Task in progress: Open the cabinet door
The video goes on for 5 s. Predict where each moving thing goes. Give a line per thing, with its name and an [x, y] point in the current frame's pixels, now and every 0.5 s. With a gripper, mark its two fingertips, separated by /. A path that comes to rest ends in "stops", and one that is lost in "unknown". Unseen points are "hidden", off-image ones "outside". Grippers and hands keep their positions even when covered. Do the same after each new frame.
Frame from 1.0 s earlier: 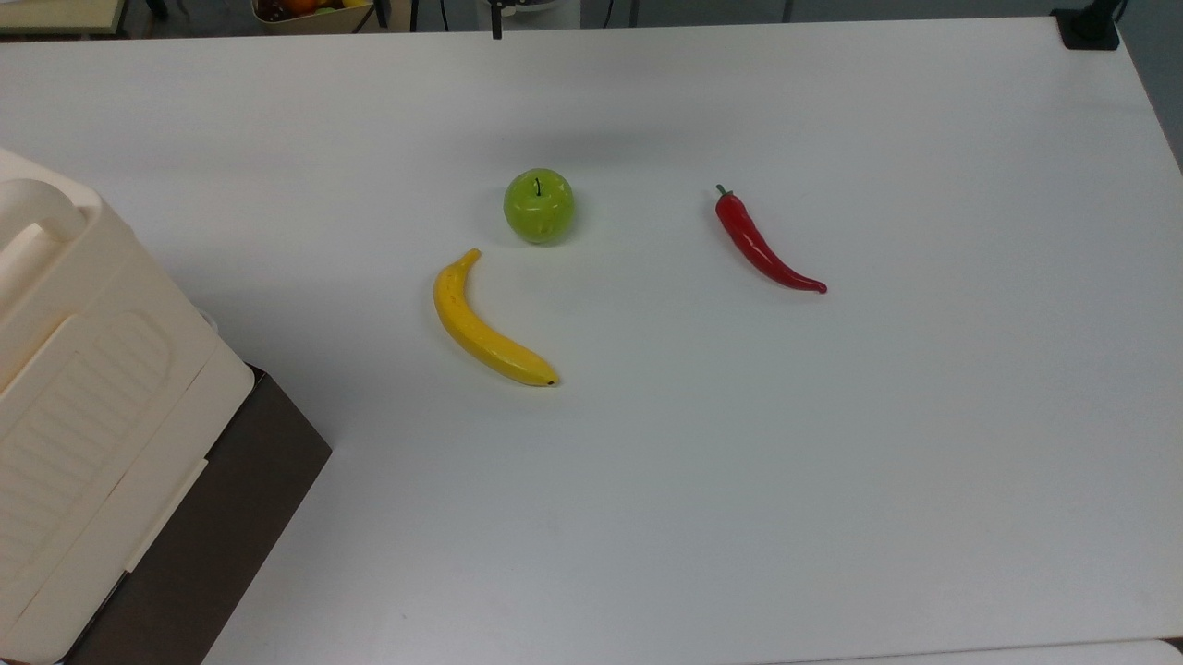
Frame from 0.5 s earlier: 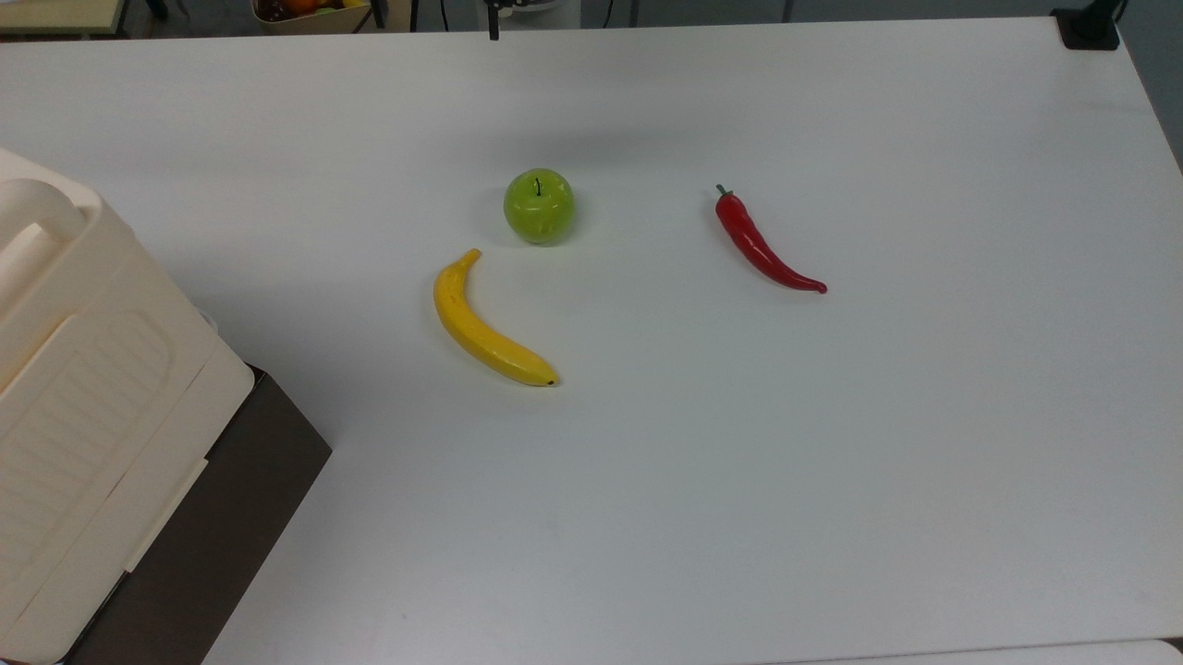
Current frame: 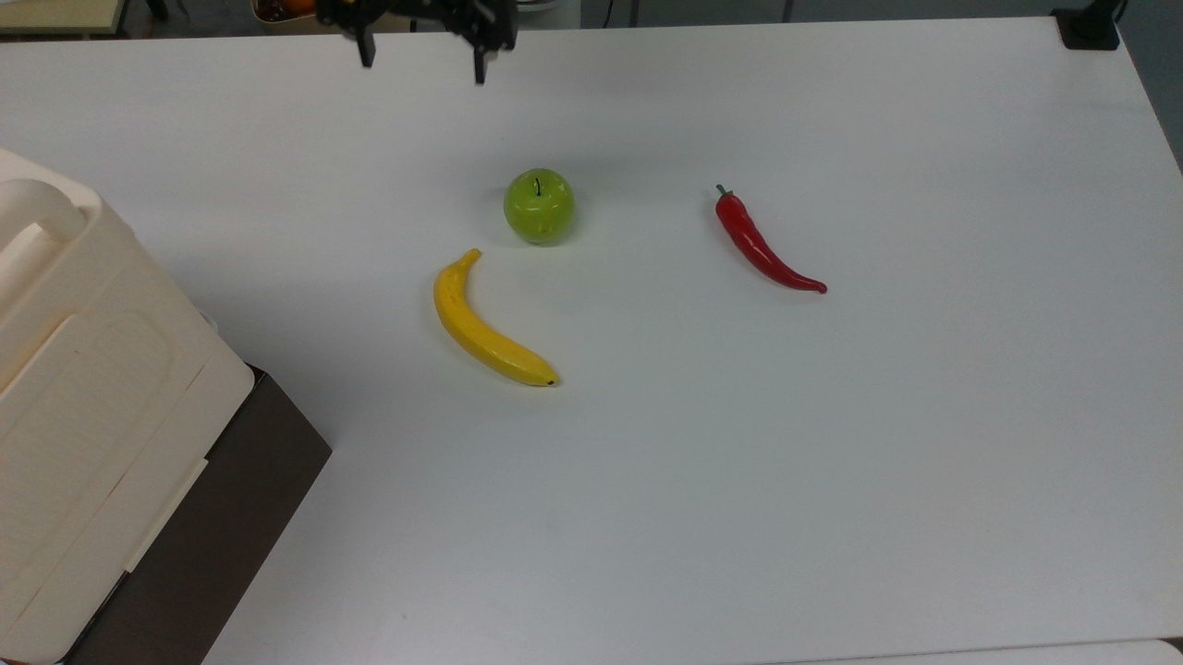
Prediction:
gripper: [376, 64]/[478, 79] [258, 97]/[358, 133] [158, 165]/[250, 209] [113, 217]/[197, 261] [115, 248]/[190, 288] [129, 264]/[171, 287] [154, 276]/[170, 285] [156, 272]/[171, 280] [181, 227]/[199, 237] [177, 155]/[247, 193] [108, 91]/[201, 140]

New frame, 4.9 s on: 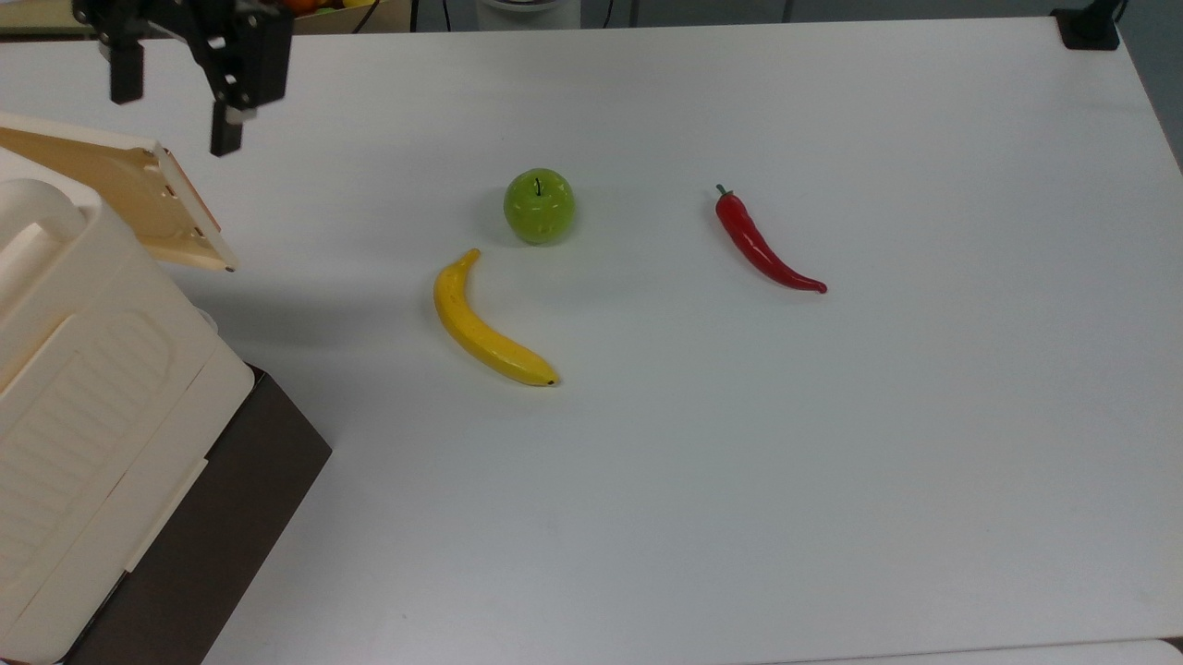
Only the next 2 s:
cream plastic cabinet door: [96, 185] [98, 179] [101, 167] [103, 121] [92, 70]
gripper: [128, 101]/[217, 149] [74, 103]/[170, 150] [81, 150]/[177, 198] [87, 61]/[195, 113] [162, 48]/[275, 89]

